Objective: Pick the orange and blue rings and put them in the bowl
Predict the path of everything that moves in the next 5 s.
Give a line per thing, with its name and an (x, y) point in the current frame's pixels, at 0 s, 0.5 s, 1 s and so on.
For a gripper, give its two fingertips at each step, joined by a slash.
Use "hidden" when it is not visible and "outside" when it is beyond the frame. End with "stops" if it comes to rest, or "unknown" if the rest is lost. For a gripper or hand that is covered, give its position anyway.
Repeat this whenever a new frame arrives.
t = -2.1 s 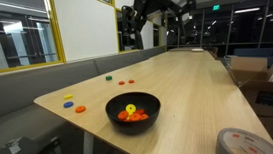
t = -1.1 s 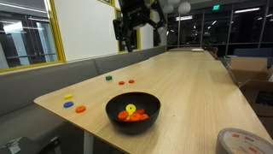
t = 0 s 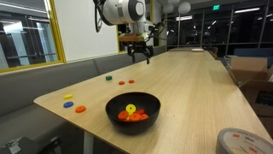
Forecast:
red-orange ring: (131, 81) (131, 81) (131, 81) (131, 81) (131, 81) (131, 81) (131, 81) (131, 81) (131, 82) (136, 83) (145, 82)
gripper: (148, 64)/(135, 63) (144, 71)/(132, 70) (140, 78)/(128, 76) (138, 81)/(126, 80) (136, 82)/(124, 80) (136, 83)/(124, 81) (136, 83)/(124, 81) (136, 82)/(125, 80) (135, 82)/(129, 81) (140, 83)/(134, 84) (150, 82)/(144, 82)

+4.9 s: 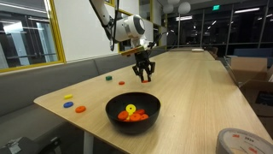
red-orange ring: (145, 82) (143, 82) (138, 80) (132, 91) (128, 110) (129, 114) stops
red-orange ring: (122, 83) (122, 83) (122, 83) (122, 83) (122, 83) (122, 83) (122, 83) (122, 83) (122, 83) (123, 83) (128, 83)
gripper: (150, 82)/(144, 83) (149, 82)/(142, 83) (144, 79)/(135, 80) (139, 84)/(128, 84) (143, 86)/(123, 86) (132, 79)/(114, 81) (129, 75)/(114, 78) (129, 80)/(115, 81) (128, 82)/(115, 82) (129, 82)/(116, 83) (127, 83)/(119, 83)

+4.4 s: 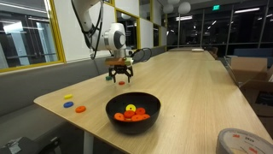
red-orange ring: (129, 114) (129, 114) (129, 114) (129, 114) (129, 114) (128, 116) (128, 118) (128, 118) (127, 114) (127, 107) (127, 101)
red-orange ring: (122, 83) (127, 83) (132, 82) (138, 82) (141, 86) (138, 90) (134, 94) (132, 103) (132, 106) (132, 101) (131, 97)
black bowl: (133, 113) (133, 113) (133, 113) (133, 113) (133, 113) (132, 115) (131, 117) (131, 117) (130, 113) (128, 106) (127, 100)
gripper: (129, 82)/(116, 82) (127, 83)/(118, 83) (127, 84)/(121, 84) (143, 82)/(136, 83) (149, 86)/(141, 88) (145, 91)/(137, 94) (142, 94)/(133, 96) (137, 99)/(129, 100) (142, 97)/(126, 97) (146, 93)/(129, 92) (142, 70)/(125, 74)

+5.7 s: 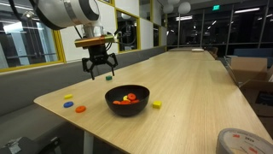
blue ring: (68, 104) (68, 104) (68, 104) (68, 104) (68, 104) (68, 104) (68, 104) (68, 104) (69, 104) (72, 103) (81, 99)
gripper: (113, 76)/(95, 80) (102, 81)/(83, 85) (93, 86)/(74, 90) (90, 90)/(70, 95) (83, 94)/(62, 100) (81, 95)/(61, 102) (80, 98)/(59, 105) (80, 99)/(60, 106) (80, 100)/(60, 107) (77, 101)/(67, 105) (82, 100)/(73, 103)

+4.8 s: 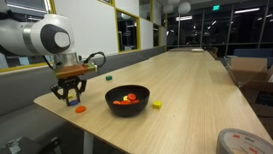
red-orange ring: (127, 101) (127, 101) (127, 101) (127, 101) (127, 101) (124, 102) (121, 103) stops
blue ring: (73, 103) (93, 92) (124, 74) (127, 79) (131, 84) (134, 91) (137, 97) stops
gripper: (78, 101)/(69, 105) (97, 91)/(88, 94) (128, 73)/(120, 76) (137, 73)/(128, 75) (135, 75)/(124, 77) (131, 74)/(110, 78) (102, 81)/(80, 86) (91, 84)/(70, 90) (90, 90)/(68, 96) (90, 93)/(68, 99) (91, 95)/(68, 101)

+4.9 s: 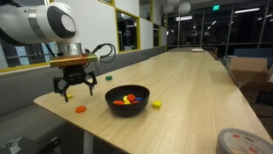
gripper: (91, 95)/(68, 101) (90, 100)/(68, 105) (91, 103)/(69, 108) (93, 105)/(71, 110) (94, 106)/(72, 111) (94, 106)/(72, 111) (94, 106)/(72, 110) (94, 106)/(72, 110) (93, 105)/(71, 109) stops

